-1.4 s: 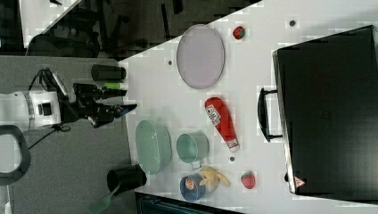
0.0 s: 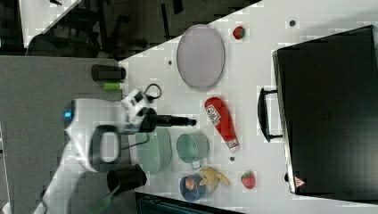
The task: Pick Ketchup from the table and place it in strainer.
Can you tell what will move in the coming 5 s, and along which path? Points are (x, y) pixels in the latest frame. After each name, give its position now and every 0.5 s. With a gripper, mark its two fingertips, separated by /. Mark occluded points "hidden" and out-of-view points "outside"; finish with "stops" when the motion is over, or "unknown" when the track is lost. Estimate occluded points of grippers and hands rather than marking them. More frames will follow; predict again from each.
red ketchup bottle: (222, 122) (222, 122) (222, 122) (212, 124) (198, 128) (170, 134) (139, 141) (133, 144) (144, 145) (152, 146) (152, 146)
black robot gripper: (188, 121)/(196, 122) (201, 117)/(209, 118) (214, 113)/(222, 113) (209, 115)/(216, 116) (198, 119)/(204, 120) (170, 126)/(176, 127) (139, 133)/(145, 134) (132, 139)/(138, 140) (140, 143)/(146, 144) (142, 144)/(150, 147) (120, 134)/(131, 141)

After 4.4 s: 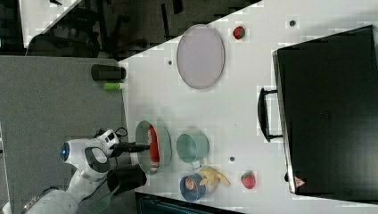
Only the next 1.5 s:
black robot gripper: (146, 146)/(154, 148) (124, 136)/(135, 142) (112, 124)/(125, 136) (115, 109)/(129, 130)

